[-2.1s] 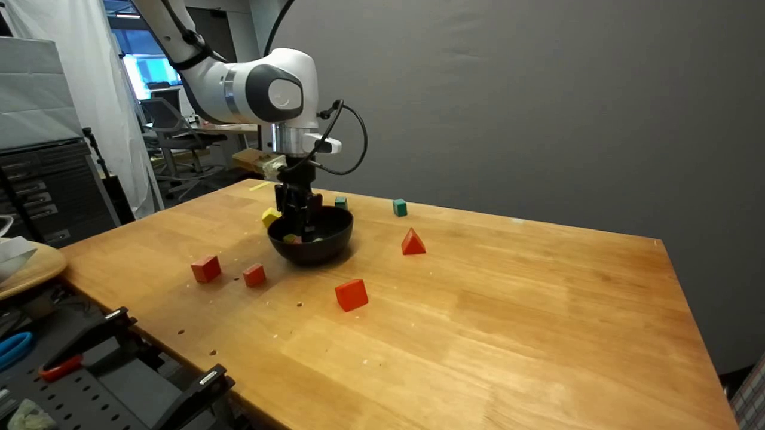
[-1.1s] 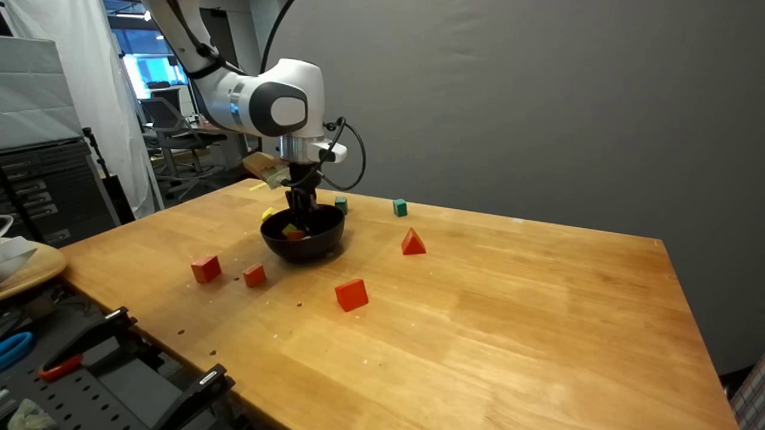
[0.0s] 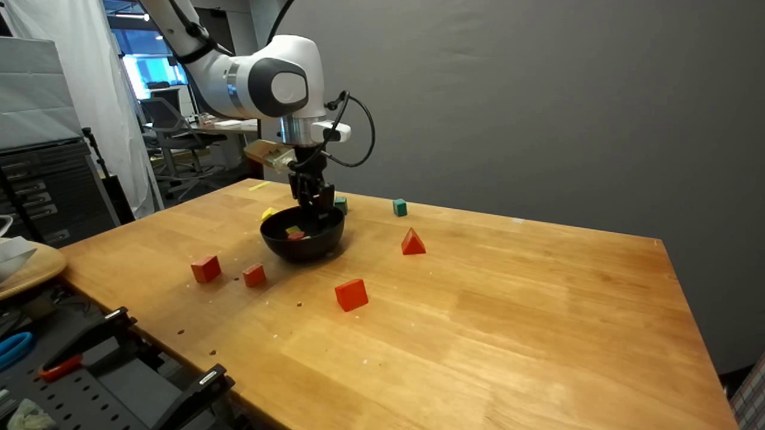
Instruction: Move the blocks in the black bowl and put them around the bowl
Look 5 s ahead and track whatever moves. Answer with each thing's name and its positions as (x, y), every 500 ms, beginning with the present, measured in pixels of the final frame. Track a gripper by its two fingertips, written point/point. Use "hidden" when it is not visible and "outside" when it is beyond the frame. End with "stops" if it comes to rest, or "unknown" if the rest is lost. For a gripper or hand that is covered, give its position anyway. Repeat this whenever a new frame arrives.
small yellow block: (293, 231) (292, 231) (292, 231) (289, 231) (301, 233) (310, 233) (313, 233) (314, 226) (308, 191) (249, 159) (230, 181)
small red block: (295, 237) (293, 237) (292, 237) (288, 238) hidden hidden hidden (317, 232) (313, 198) (257, 165) (239, 185)
bright yellow block: hidden hidden hidden (276, 240) (288, 244) stops
gripper: (323, 228)/(310, 220) (310, 235)/(291, 220) (305, 240)/(292, 226) (298, 246)/(285, 230) (312, 251)/(299, 237) (323, 246)/(309, 235) (329, 248)/(314, 239) (328, 247)/(317, 240) (327, 204)/(313, 200) (266, 160)/(248, 160) (244, 186)/(224, 185)

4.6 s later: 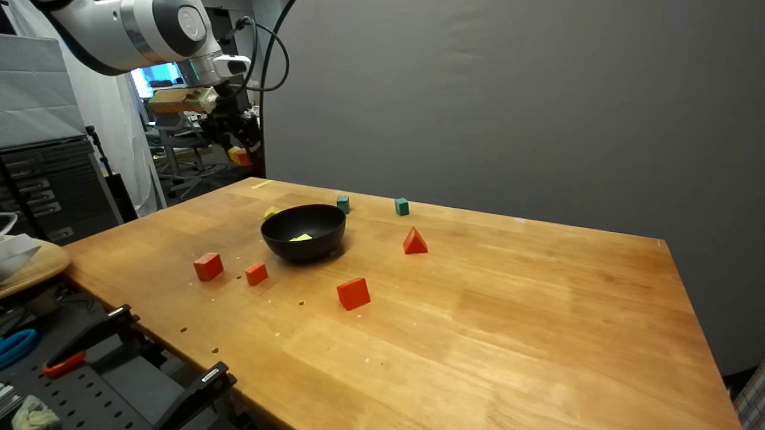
small yellow block: (235, 154) (229, 187) (228, 204) (226, 214) (220, 223) stops
small red block: (244, 159) (238, 191) (237, 208) stops
pale yellow cube: (302, 241) (301, 242) (301, 242) (301, 242) (301, 242) (301, 242) (301, 242) (301, 242) (298, 242) (296, 226) (295, 210)
gripper: (255, 161)/(235, 161) (244, 194)/(224, 192) (246, 211)/(227, 209) (249, 206)/(223, 203) (263, 185)/(233, 186) (295, 198)/(266, 199) (320, 220)/(294, 214) (312, 240)/(286, 233) (310, 251)/(291, 246) (312, 248)/(293, 242) (308, 229)/(289, 226)

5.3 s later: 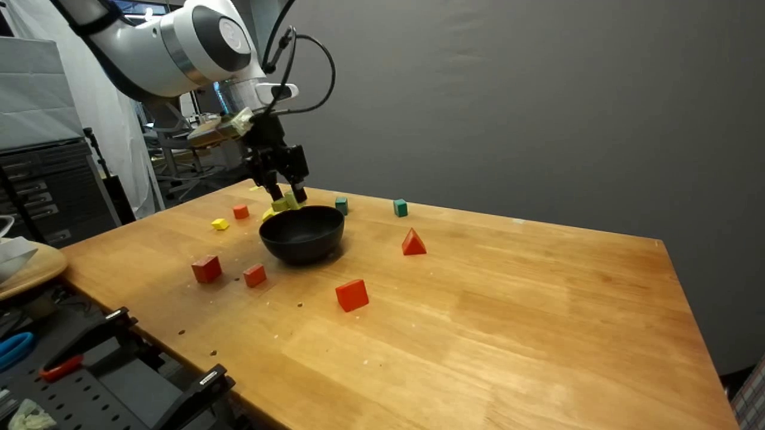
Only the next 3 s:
pale yellow cube: (294, 199) (322, 214) (358, 275) (382, 285) (404, 288) stops
bright yellow block: (281, 205) (305, 219) (345, 271) (372, 279) (398, 279) stops
gripper: (303, 200)/(283, 203) (331, 214)/(311, 216) (365, 282)/(350, 267) (391, 304)/(385, 279) (404, 296)/(400, 270) (413, 286)/(404, 255) (396, 237)/(378, 216)

